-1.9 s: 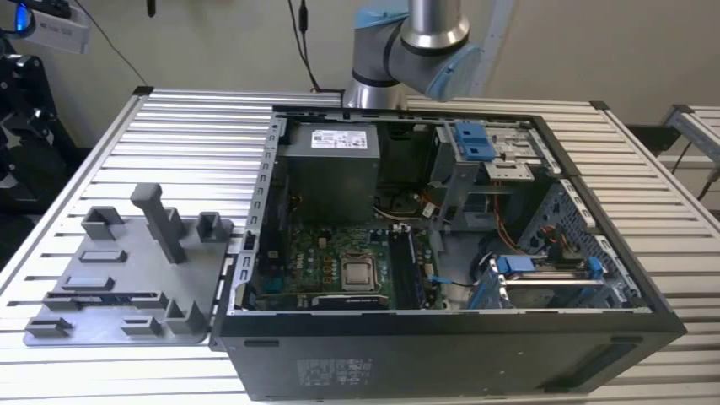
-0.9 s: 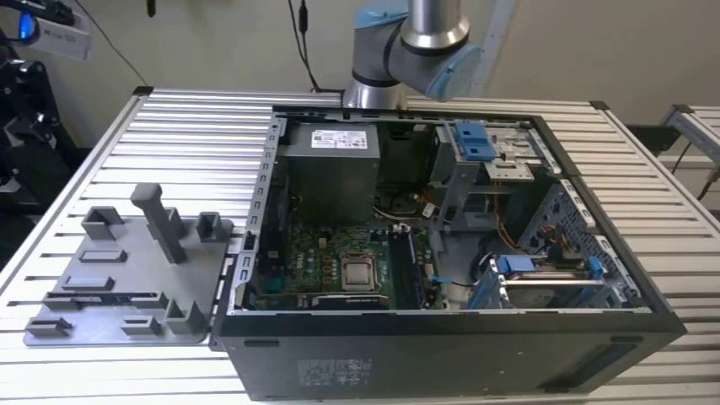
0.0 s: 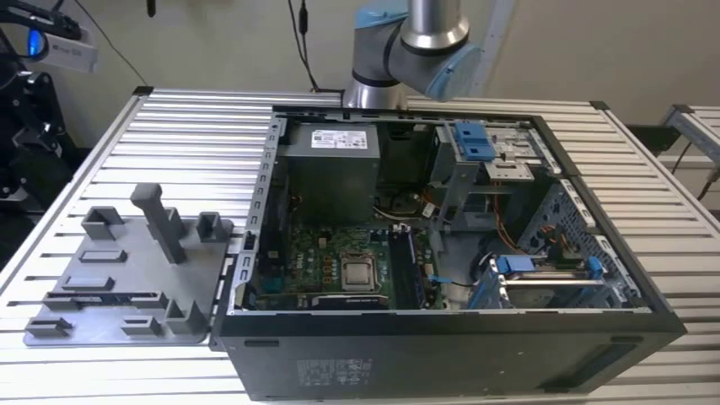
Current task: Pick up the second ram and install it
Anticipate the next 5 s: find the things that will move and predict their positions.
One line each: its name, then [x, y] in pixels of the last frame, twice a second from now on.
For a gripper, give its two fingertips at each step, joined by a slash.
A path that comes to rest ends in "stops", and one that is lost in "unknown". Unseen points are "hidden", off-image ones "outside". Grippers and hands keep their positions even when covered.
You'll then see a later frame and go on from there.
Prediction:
gripper: [59, 181]/[38, 209] [61, 184]/[41, 212] [63, 188]/[44, 216] [65, 190]/[46, 218] [67, 193]/[48, 220] [69, 196]/[50, 224] [69, 200]/[50, 228] [69, 204]/[51, 232] [70, 209]/[53, 237] [71, 213]/[54, 241] [73, 217]/[56, 245]

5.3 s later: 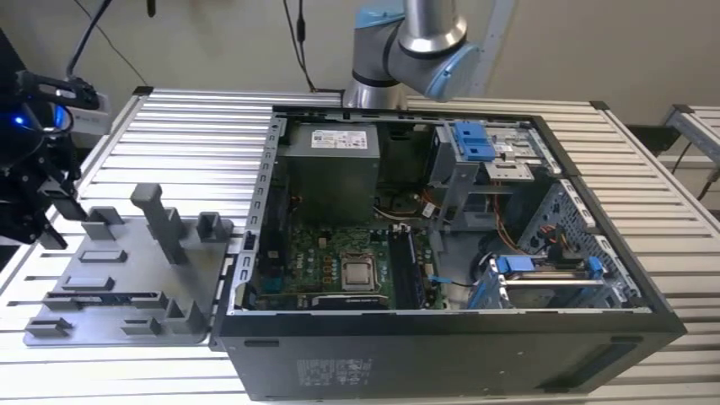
gripper: [75, 220]/[58, 248] [77, 227]/[60, 254] [77, 233]/[60, 261] [79, 240]/[63, 268] [82, 244]/[66, 272] [84, 247]/[70, 276] [88, 252]/[74, 280] [91, 256]/[77, 284] [94, 260]/[81, 288] [97, 264]/[84, 291] [100, 267]/[87, 294]

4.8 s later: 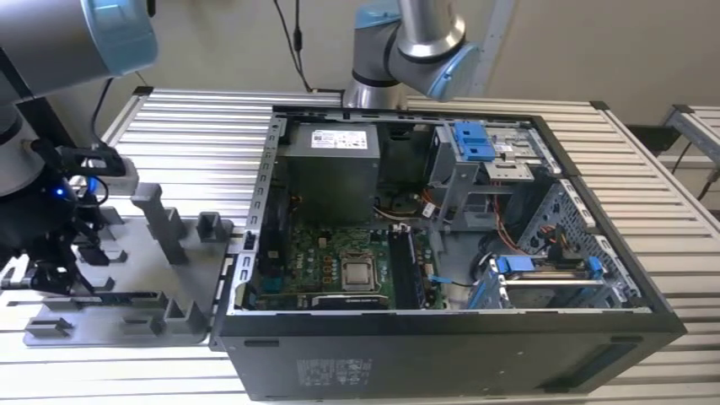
gripper: [99, 266]/[86, 293] [102, 269]/[89, 297] [101, 273]/[90, 300] [101, 276]/[89, 303] [102, 279]/[91, 307] [103, 285]/[92, 312] [103, 287]/[93, 314] [103, 287]/[93, 314] [101, 295]/[97, 307] stops

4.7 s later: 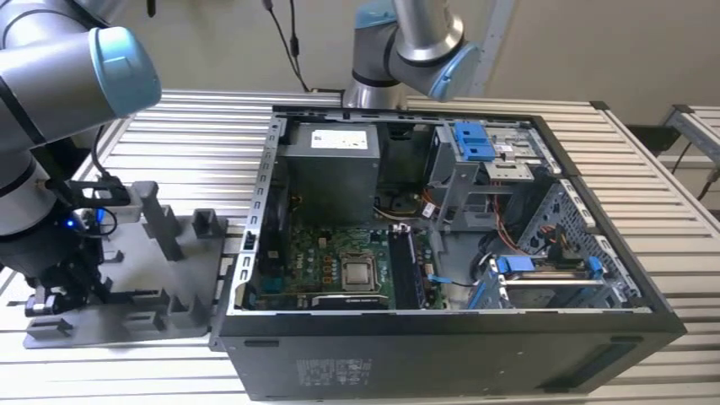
RAM stick: [103, 299] [103, 299] [103, 299] [101, 295] [97, 287] [90, 280] [83, 273] [77, 266] [70, 259] [62, 248] [53, 238]
gripper: [99, 299]/[98, 302] [99, 299]/[98, 302] [99, 299]/[98, 302] [97, 297]/[96, 300] [90, 289]/[89, 292] [82, 280]/[80, 283] [73, 270]/[71, 273] [66, 263]/[65, 266] [64, 260]/[62, 263] [57, 252]/[55, 255] [46, 241]/[45, 244]

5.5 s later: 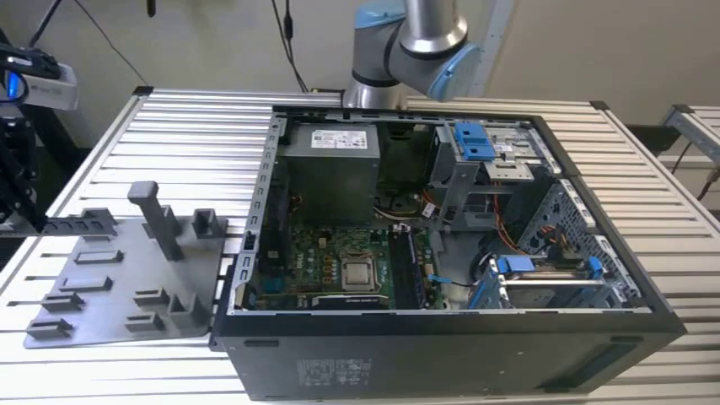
RAM stick: [45, 227] [33, 213] [18, 195] [6, 178] [18, 178] [31, 178] [44, 178] [69, 178] [94, 178] [119, 178] [144, 178]
gripper: [34, 227]/[32, 230] [21, 212]/[19, 216] [6, 196]/[4, 199] outside outside [7, 178]/[4, 181] [31, 178]/[29, 181] [56, 178]/[53, 181] [82, 178]/[80, 181] [109, 178]/[107, 181] [135, 178]/[133, 181]

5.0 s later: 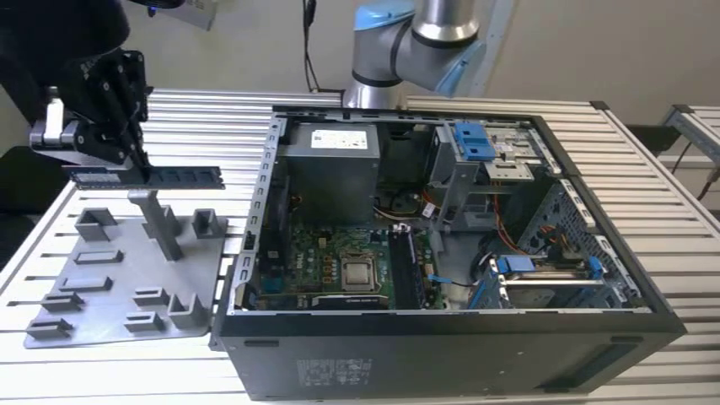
RAM stick: [144, 178] [169, 178] [194, 178] [219, 178] [246, 179] [272, 179] [296, 179] [319, 179] [344, 179] [368, 179] [392, 179]
gripper: [135, 178]/[133, 181] [160, 178]/[159, 181] [186, 178]/[185, 181] [211, 178]/[211, 181] [237, 178]/[236, 181] [261, 178]/[261, 181] [286, 178]/[286, 181] [310, 178]/[310, 181] [335, 178]/[335, 181] [358, 178]/[359, 181] [382, 178]/[382, 181]

